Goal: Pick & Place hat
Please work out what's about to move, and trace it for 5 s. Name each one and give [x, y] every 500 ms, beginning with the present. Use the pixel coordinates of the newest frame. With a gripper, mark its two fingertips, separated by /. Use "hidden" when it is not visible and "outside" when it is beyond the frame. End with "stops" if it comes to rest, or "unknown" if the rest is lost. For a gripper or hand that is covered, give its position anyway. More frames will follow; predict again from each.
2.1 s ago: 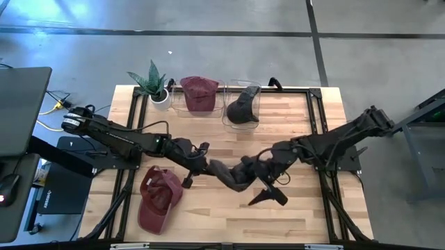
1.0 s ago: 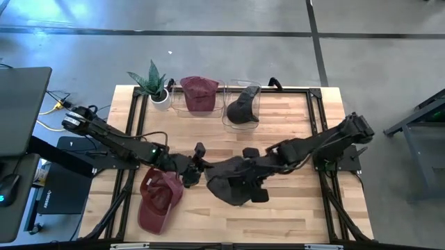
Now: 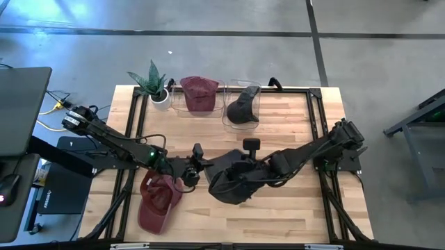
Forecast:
dark gray baseball cap: [230, 177] [232, 167] [232, 162] [231, 167] [232, 169] [233, 170] [234, 171] [235, 177] [237, 177] [237, 176] [235, 180]
robot's left gripper: [213, 166]/[213, 166] [213, 162]/[213, 162] [213, 154]/[213, 154] [215, 155]/[215, 155] [216, 159]/[216, 159] [216, 159]/[216, 159] [216, 161]/[216, 161] [217, 167]/[217, 167] stops
robot's right gripper: [238, 160]/[238, 160] [231, 179]/[231, 179] [230, 168]/[230, 168] [219, 176]/[219, 175] [233, 175]/[233, 175] [244, 169]/[244, 169] [232, 185]/[232, 185] [236, 188]/[235, 186] [255, 203]/[249, 192] [248, 195]/[246, 190] [242, 198]/[242, 197]

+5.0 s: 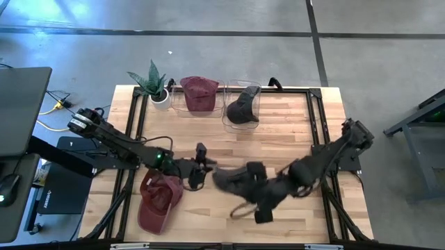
dark gray baseball cap: [235, 180] [233, 158] [235, 108] [238, 105] [240, 103] [241, 103] [242, 103] [242, 103] [244, 103] stops
robot's left gripper: [217, 163]/[216, 167] [202, 143]/[203, 150] [199, 145]/[200, 153] [199, 146]/[200, 153] [200, 146]/[201, 154] [201, 147]/[202, 155] [202, 147]/[203, 155] stops
robot's right gripper: [242, 197]/[242, 196] [232, 141]/[233, 140] [235, 91]/[236, 91] [237, 84]/[238, 84] [230, 83]/[231, 83] [241, 83]/[241, 83] [227, 90]/[227, 90] [233, 99]/[234, 98] [241, 101]/[247, 95] [223, 100]/[228, 95] [251, 98]/[252, 98]

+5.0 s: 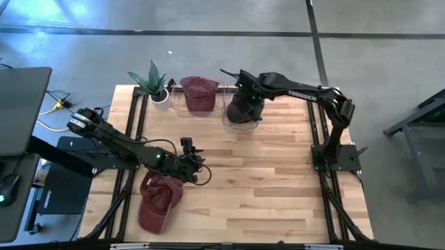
maroon baseball cap: [159, 199] [159, 199] [159, 199] [159, 199] [159, 199] [159, 199] [158, 197] [192, 191] [222, 184] [226, 181] [226, 179]
robot's left gripper: [204, 150]/[205, 158] [204, 150]/[205, 158] [204, 150]/[205, 158] [199, 151]/[200, 160] [165, 176]/[168, 184] [161, 208]/[167, 216] [159, 210]/[168, 218] [177, 201]/[177, 201] [208, 200]/[208, 200] [213, 194]/[213, 194] [212, 195]/[212, 195]
robot's right gripper: [251, 99]/[251, 98] [237, 111]/[238, 110] [241, 120]/[241, 120] [233, 141]/[233, 140] [240, 162]/[240, 161] [243, 159]/[243, 158] [243, 159]/[243, 158] [245, 164]/[245, 164] [253, 195]/[251, 187] [243, 191]/[247, 177] [238, 182]/[239, 174]

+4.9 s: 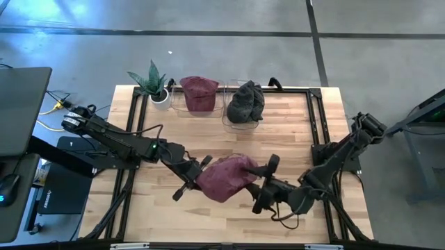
maroon baseball cap: [226, 178] [226, 184] [227, 190] [229, 172] [231, 153] [232, 152] [235, 149] [233, 152] [232, 157] [231, 162] [229, 165]
robot's left gripper: [212, 195]/[212, 195] [209, 197]/[209, 197] [210, 196]/[210, 196] [220, 172]/[220, 172] [224, 156]/[224, 156] [224, 163]/[224, 163] [224, 158]/[224, 158] [225, 162]/[225, 162] [224, 165]/[224, 165] [223, 162]/[223, 162] [223, 166]/[223, 167]
robot's right gripper: [239, 180]/[242, 169] [251, 221]/[249, 218] [249, 223]/[240, 211] [237, 178]/[237, 171] [232, 175]/[232, 174] [231, 172]/[232, 171] [259, 145]/[259, 145] [236, 153]/[236, 153] [245, 141]/[245, 141] [241, 170]/[241, 170] [230, 177]/[230, 177]

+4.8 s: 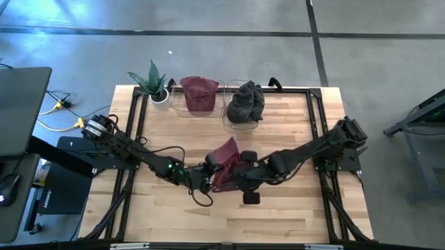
maroon baseball cap: [229, 165] [230, 165] [230, 169] [230, 171] stops
robot's left gripper: [223, 166]/[223, 166] [223, 166]/[223, 166] [221, 166]/[221, 166] [218, 173]/[218, 173] [218, 174]/[218, 174] [217, 170]/[217, 170] [217, 176]/[217, 176] stops
robot's right gripper: [239, 180]/[239, 180] [226, 175]/[226, 175] [231, 181]/[231, 180] [246, 194]/[238, 187] [251, 171]/[241, 170] [255, 188]/[246, 184] [250, 186]/[244, 178] [239, 193]/[236, 182] [241, 169]/[240, 167] [238, 166]/[238, 162] [245, 174]/[243, 165]

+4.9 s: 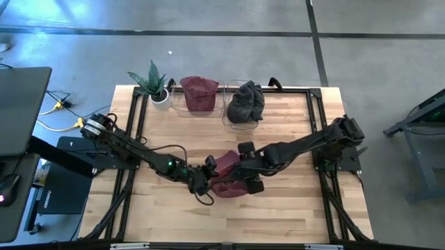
maroon baseball cap: [229, 174] [229, 171] [228, 168] [228, 168] [228, 167] [230, 174] [229, 178] [229, 178] [228, 178] [227, 186] [223, 190]
robot's left gripper: [217, 175]/[217, 175] [217, 174]/[217, 174] [217, 168]/[217, 168] [217, 169]/[217, 169] [217, 169]/[217, 169] [217, 175]/[217, 175] [216, 179]/[216, 179] [216, 179]/[216, 179] [214, 179]/[214, 179] [219, 175]/[215, 181] [204, 176]/[199, 184]
robot's right gripper: [242, 174]/[240, 164] [246, 177]/[246, 171] [243, 176]/[243, 170] [241, 176]/[241, 175] [240, 164]/[240, 163] [236, 164]/[236, 156] [255, 198]/[250, 191] [255, 190]/[247, 183] [254, 188]/[253, 187] [245, 199]/[245, 199] [240, 202]/[240, 202]

